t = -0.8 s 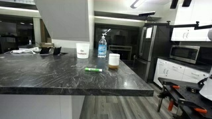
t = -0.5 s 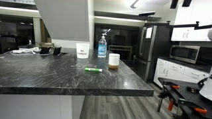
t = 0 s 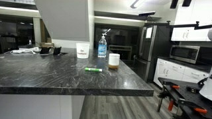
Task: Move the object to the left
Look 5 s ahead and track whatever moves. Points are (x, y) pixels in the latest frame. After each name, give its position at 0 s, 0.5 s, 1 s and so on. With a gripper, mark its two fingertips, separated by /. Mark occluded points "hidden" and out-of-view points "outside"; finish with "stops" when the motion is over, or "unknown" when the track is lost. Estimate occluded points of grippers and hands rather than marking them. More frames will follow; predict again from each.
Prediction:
green marker: (93, 70) (93, 70) (93, 70) (93, 70) (93, 70) (93, 70) (93, 70) (93, 70) (92, 71) (97, 73) (102, 75)
black robot gripper: (173, 8)/(185, 6) (145, 20)/(152, 20) (118, 42)/(123, 43) (109, 51)/(111, 54) (104, 62)/(105, 66) (100, 64)/(100, 68) (96, 66)/(96, 69) (94, 69)/(94, 72) (93, 71)/(93, 73) (97, 71)/(98, 74) (102, 71)/(103, 74)

